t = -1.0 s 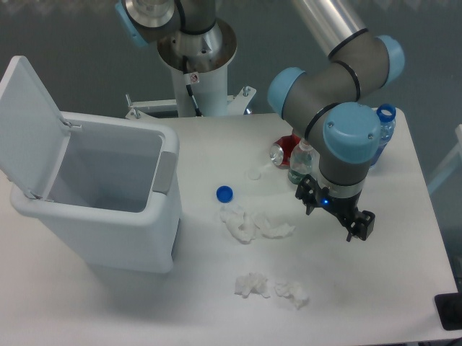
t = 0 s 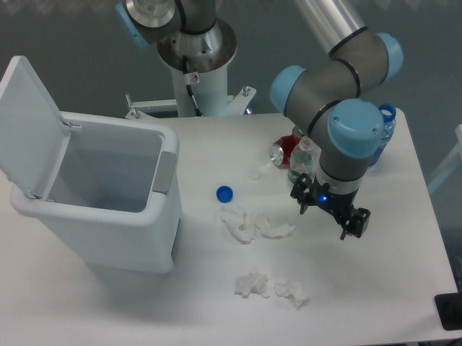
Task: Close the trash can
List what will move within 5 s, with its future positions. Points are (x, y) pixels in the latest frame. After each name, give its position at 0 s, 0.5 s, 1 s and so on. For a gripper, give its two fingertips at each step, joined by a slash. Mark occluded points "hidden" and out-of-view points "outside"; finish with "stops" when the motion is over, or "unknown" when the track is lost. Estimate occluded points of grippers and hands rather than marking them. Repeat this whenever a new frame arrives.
white trash can lid: (29, 130) (29, 130) (29, 130) (29, 130) (29, 130) (29, 130) (29, 130) (29, 130) (31, 130) (40, 132) (57, 137)
gripper: (347, 239)/(310, 214) (342, 233)/(302, 212) (296, 219)/(293, 218) (229, 186)/(229, 186) (133, 132)/(133, 132) (26, 73)/(26, 73) outside outside (8, 81)/(8, 81) (28, 87)/(28, 87) (65, 101)/(65, 101)

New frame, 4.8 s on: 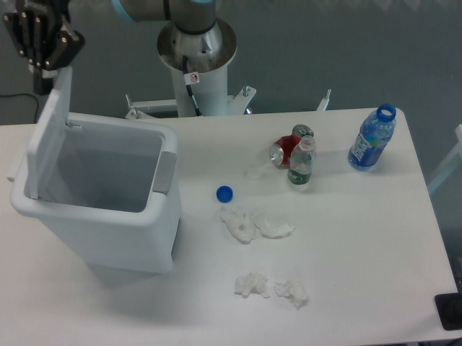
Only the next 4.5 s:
white trash can lid: (49, 133) (66, 143) (81, 151) (89, 158) (92, 162) (93, 165) stops
gripper: (48, 93)/(48, 93) (84, 109)/(84, 109) (117, 121)/(117, 121) (139, 139)/(139, 139) (143, 153)/(143, 153) (146, 164)/(146, 164) (147, 170)/(147, 170) (148, 170)/(148, 170) (214, 177)/(180, 167) (324, 229)/(274, 217)

